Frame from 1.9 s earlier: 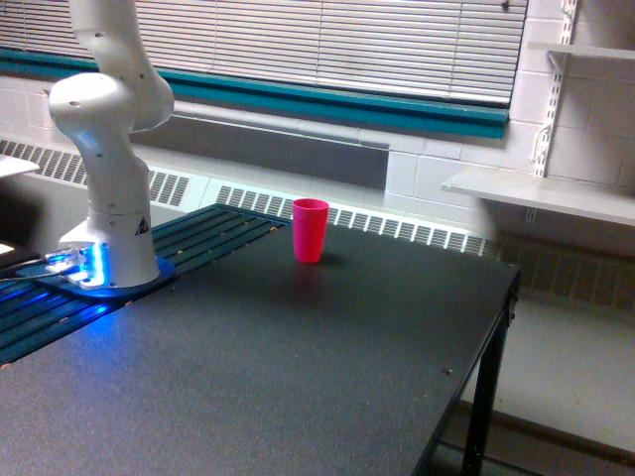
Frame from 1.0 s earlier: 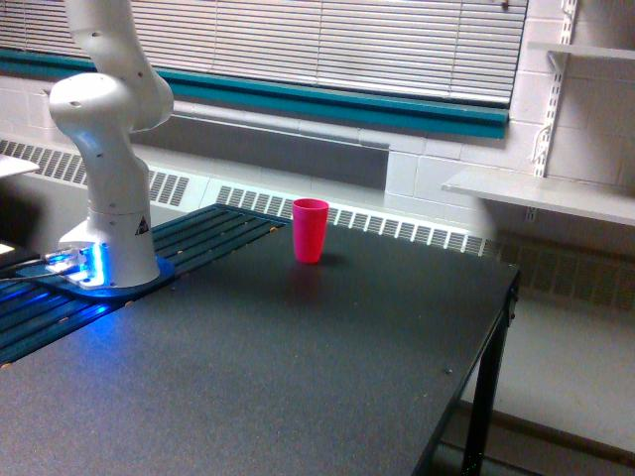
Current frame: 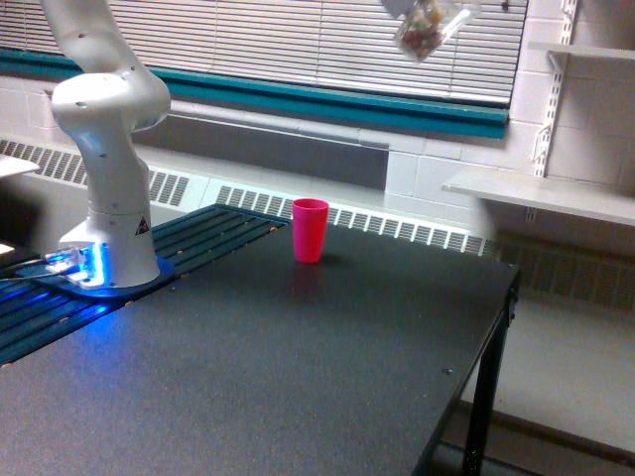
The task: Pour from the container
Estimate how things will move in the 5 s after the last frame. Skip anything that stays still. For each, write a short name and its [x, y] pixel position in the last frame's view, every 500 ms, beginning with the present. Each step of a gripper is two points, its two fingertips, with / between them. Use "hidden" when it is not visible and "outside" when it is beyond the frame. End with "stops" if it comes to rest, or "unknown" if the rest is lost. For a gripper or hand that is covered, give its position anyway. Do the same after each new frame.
clear plastic cup: [436, 23] [401, 51] [365, 74] [343, 92] [322, 111] [309, 123] [305, 132] [302, 142] [298, 152] [296, 163] [294, 173]
small colourful pieces: [423, 36] [388, 64] [353, 87] [330, 104] [308, 122] [295, 133] [290, 142] [287, 152] [284, 162] [282, 172] [280, 180]
gripper: [428, 38]/[426, 39] [393, 67]/[391, 68] [357, 87]/[355, 88] [327, 116]/[325, 116] [316, 123]/[313, 123] [307, 132]/[304, 132] [303, 140]/[301, 141] [300, 150]/[297, 150] [297, 160]/[294, 160] [294, 171]/[291, 171] [292, 180]/[289, 180]

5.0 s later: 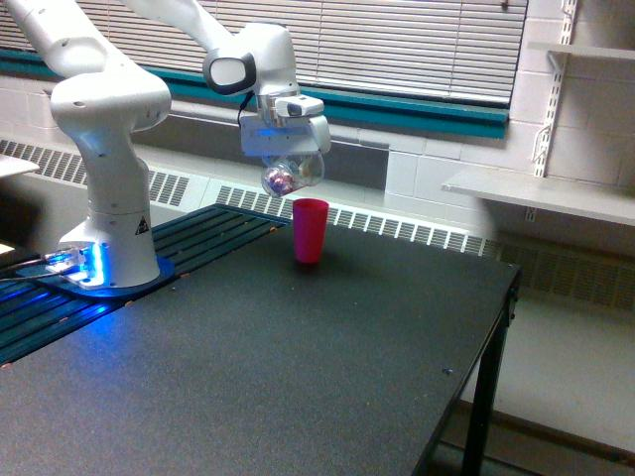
small colourful pieces: [280, 180] [280, 184] [280, 185] [281, 187] [284, 187] [286, 188] [288, 188] [291, 189] [294, 189] hidden hidden

